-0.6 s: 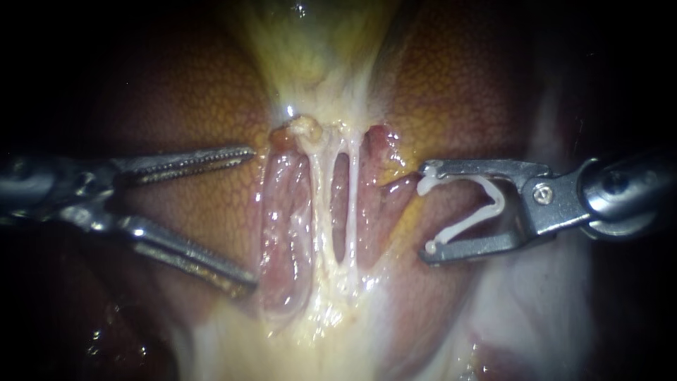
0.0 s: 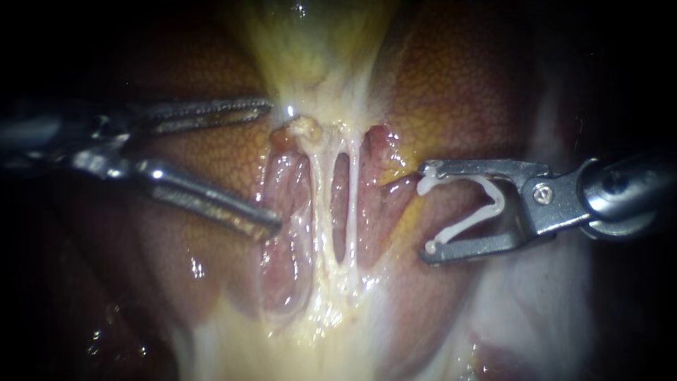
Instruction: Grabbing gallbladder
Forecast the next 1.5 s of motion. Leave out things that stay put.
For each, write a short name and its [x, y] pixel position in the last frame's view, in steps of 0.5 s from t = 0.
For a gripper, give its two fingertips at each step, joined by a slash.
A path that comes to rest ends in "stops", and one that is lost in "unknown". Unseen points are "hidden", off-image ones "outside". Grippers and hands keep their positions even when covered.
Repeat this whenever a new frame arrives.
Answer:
left gripper: [274, 106]/[280, 229] [300, 96]/[310, 175] [309, 118]/[312, 134] [299, 117]/[301, 133]

